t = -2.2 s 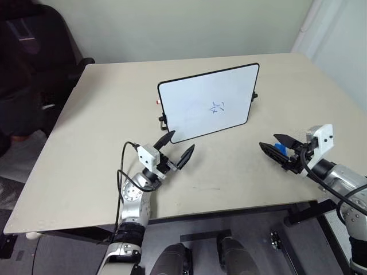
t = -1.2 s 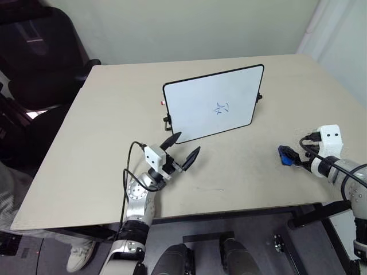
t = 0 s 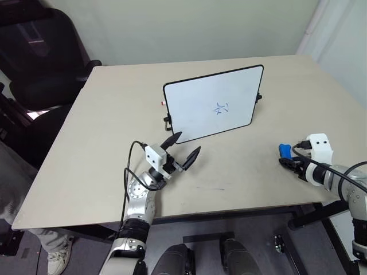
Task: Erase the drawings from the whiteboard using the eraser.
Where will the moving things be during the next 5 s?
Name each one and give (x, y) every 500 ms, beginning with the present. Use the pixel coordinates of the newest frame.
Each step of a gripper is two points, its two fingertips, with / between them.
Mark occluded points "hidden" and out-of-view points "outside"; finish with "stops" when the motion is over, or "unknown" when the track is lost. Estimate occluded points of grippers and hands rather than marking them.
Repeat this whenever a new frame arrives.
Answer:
blue whiteboard eraser: (286, 154) (286, 151) (249, 127) (228, 116) (215, 113) (215, 117) (219, 102) (218, 108) (217, 114) (221, 115) (225, 110)
right gripper: (279, 159)/(285, 159) (280, 158)/(285, 157) (246, 136)/(251, 133) (225, 125)/(229, 122) (211, 122)/(216, 119) (212, 126)/(216, 123) (214, 113)/(218, 110) (213, 118)/(217, 116) (211, 123)/(215, 121) (214, 124)/(218, 121) (218, 119)/(222, 116)

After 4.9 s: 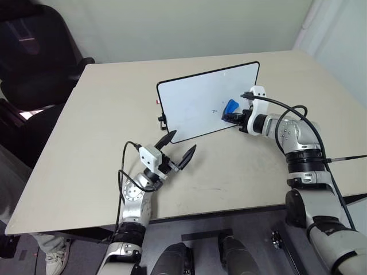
blue whiteboard eraser: (230, 109) (204, 112) (233, 121) (223, 114) (217, 108) (211, 103) (213, 99) (215, 94) (220, 97) (227, 108) (221, 108)
right gripper: (222, 119)/(227, 116) (198, 121)/(202, 119) (227, 127)/(230, 125) (216, 121)/(219, 119) (209, 116)/(213, 114) (203, 111)/(207, 108) (205, 107)/(209, 105) (207, 103)/(211, 100) (211, 105)/(215, 102) (219, 115)/(223, 112) (213, 115)/(217, 112)

